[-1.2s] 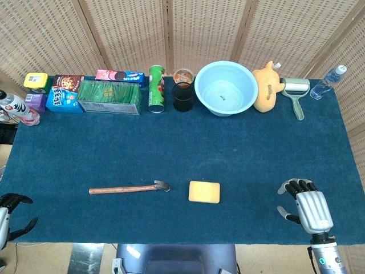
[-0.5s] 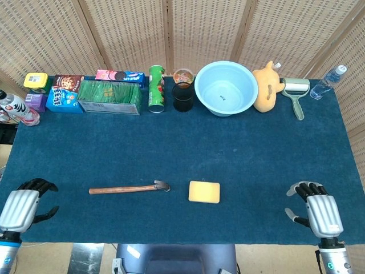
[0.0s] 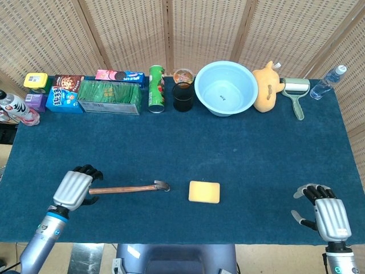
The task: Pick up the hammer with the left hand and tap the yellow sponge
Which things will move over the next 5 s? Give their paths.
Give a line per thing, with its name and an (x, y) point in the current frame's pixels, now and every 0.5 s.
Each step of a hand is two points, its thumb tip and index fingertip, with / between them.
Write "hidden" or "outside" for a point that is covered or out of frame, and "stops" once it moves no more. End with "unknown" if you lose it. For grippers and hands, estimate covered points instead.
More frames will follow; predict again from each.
wooden-handled claw hammer: (130, 188) (130, 188) (130, 188) (130, 188) (130, 186) (132, 184) (136, 181) (149, 181) (161, 182) stops
left hand: (98, 198)/(103, 179) (123, 197)/(128, 179) (133, 195)/(139, 180) (137, 196)/(141, 183) (139, 192)/(144, 183) (142, 188)/(148, 181) (147, 185)/(153, 178) (160, 187)/(166, 180) (171, 188)/(176, 182) (170, 188)/(176, 181) (168, 186)/(174, 179)
right hand: (292, 211)/(294, 197) (295, 212)/(298, 197) (302, 212)/(305, 198) (305, 213)/(309, 199) (307, 213)/(311, 199) (309, 214)/(313, 200) (309, 213)/(313, 199) (313, 214)/(318, 200) (317, 216)/(323, 202) stops

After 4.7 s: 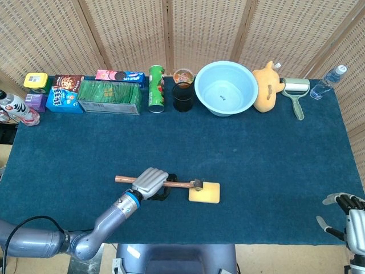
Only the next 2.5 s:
wooden-handled claw hammer: (159, 183) (157, 180) (132, 167) (129, 179) stops
left hand: (169, 188)/(175, 182) (167, 185)/(173, 178) (143, 171)/(149, 164) (141, 184)/(152, 154) (111, 192)/(116, 155) (93, 196)/(94, 156)
right hand: (317, 217)/(323, 203) (318, 219)/(325, 204) (311, 215)/(317, 200) (313, 215)/(318, 201) (301, 210)/(306, 196) (295, 208)/(298, 194)

